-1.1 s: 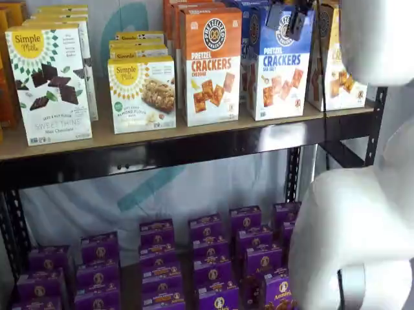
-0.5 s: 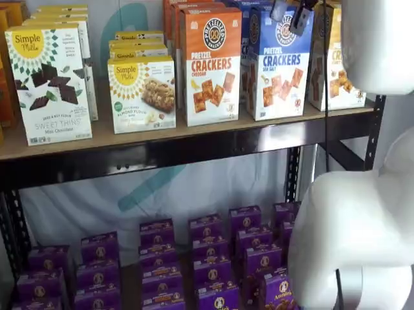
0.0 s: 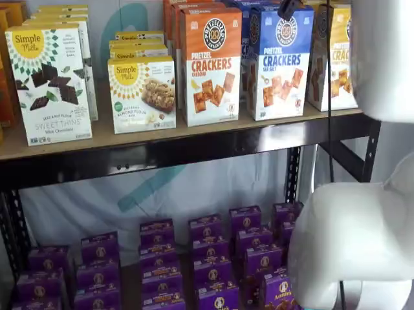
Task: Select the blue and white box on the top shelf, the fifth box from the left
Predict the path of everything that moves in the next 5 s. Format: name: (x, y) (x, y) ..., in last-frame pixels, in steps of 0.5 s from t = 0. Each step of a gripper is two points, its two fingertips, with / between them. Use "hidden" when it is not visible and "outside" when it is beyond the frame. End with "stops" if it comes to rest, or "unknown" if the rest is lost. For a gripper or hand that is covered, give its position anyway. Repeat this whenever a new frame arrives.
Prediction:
robot gripper: (274, 9)/(285, 19) (275, 13)/(285, 23) (276, 17)/(285, 27) (277, 21)/(285, 31) (279, 21)/(286, 30) (285, 25)/(294, 36) (285, 26)/(294, 38) (285, 27)/(294, 39) (285, 29)/(293, 40) (285, 32)/(292, 41) (285, 34)/(291, 42)

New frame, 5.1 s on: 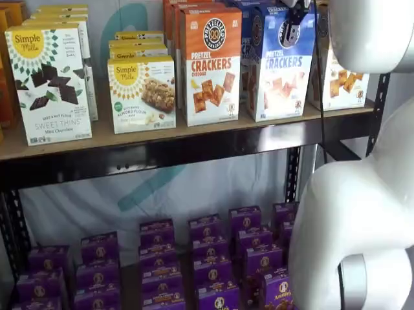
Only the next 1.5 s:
blue and white pretzel crackers box: (280, 63) (281, 63) (288, 65) (299, 72)
robot gripper: (285, 35)/(290, 43) (287, 32)/(292, 39) (294, 33)/(299, 41) (305, 38)/(311, 46)

